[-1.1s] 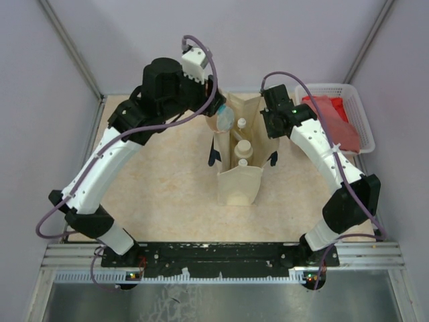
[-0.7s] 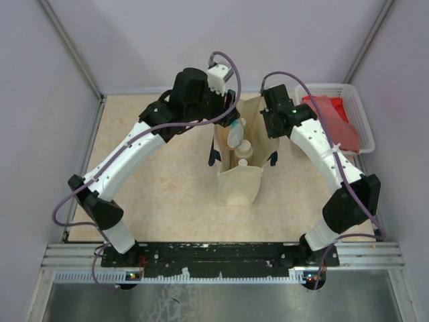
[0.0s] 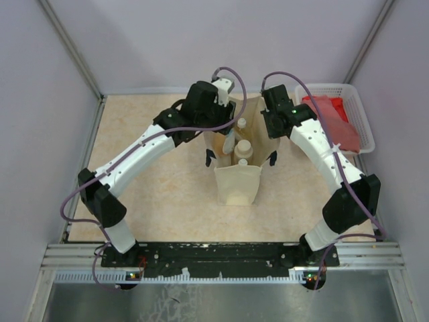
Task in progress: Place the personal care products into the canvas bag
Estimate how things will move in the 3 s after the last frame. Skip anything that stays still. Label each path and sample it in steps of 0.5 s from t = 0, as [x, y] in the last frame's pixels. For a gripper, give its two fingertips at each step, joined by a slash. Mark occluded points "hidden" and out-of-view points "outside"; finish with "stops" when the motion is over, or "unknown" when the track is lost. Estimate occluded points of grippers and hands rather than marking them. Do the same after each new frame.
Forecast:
clear bottle with blue cap: [229, 142] [231, 150] [235, 155] [234, 160] hidden hidden hidden
beige bottle with wide cap: [243, 152] [246, 152] [252, 153] [250, 151] [242, 150] stops
orange bottle with pink cap: [220, 146] [221, 152] [224, 156] [224, 159] [226, 159] [231, 158] [231, 158]
robot's left gripper: [219, 118]/[233, 123] [221, 130]/[234, 135] [226, 135]/[238, 140] [226, 145]/[238, 149] [227, 122]/[247, 131] [189, 100]/[215, 107] [168, 103]/[195, 107]
robot's right gripper: [277, 133]/[278, 133] [277, 133]/[278, 133] [278, 133]/[278, 133] [278, 133]/[278, 133] [274, 135]/[278, 134] [263, 128]/[289, 122] [281, 105]/[312, 106]

